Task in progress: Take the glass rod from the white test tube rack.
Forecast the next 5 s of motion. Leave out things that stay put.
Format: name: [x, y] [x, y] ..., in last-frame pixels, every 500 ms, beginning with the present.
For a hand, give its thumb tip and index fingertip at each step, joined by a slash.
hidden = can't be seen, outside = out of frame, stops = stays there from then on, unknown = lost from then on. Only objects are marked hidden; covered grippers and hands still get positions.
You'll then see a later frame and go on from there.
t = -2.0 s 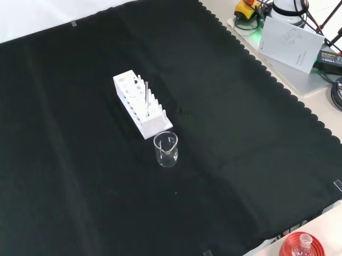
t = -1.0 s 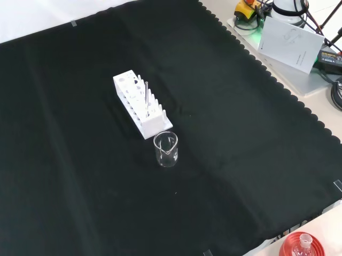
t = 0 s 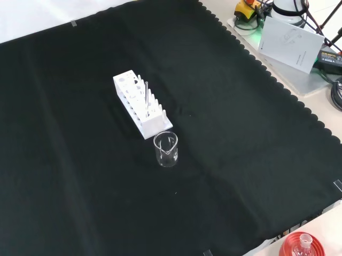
white and black robot hand: outside [183, 14]/[155, 10] [179, 22]/[152, 19] [176, 35]/[148, 33] [175, 50]/[147, 49] [172, 64]/[146, 65] [169, 79]/[143, 81] [165, 84]/[139, 89] [161, 85]/[135, 90] [158, 84]/[134, 89] [157, 86]/[135, 91]

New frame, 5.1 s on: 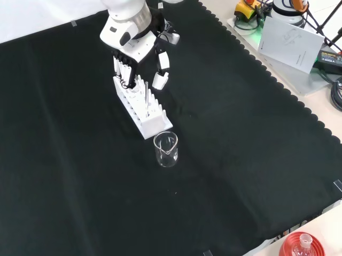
clear glass rod: [147, 107] [147, 108] [146, 108] [144, 105] [142, 101] [143, 100] [142, 95] [144, 91] [145, 87] [147, 83] [148, 80]
white and black robot hand: [157, 87]/[135, 91] [152, 90]/[142, 93] [150, 95]/[141, 97] [147, 91]/[140, 92] [145, 84]/[138, 87] [146, 82]/[141, 84] [147, 77]/[141, 78] [150, 73]/[142, 74] [152, 68]/[145, 69] [154, 63]/[147, 64] [157, 59]/[149, 59]

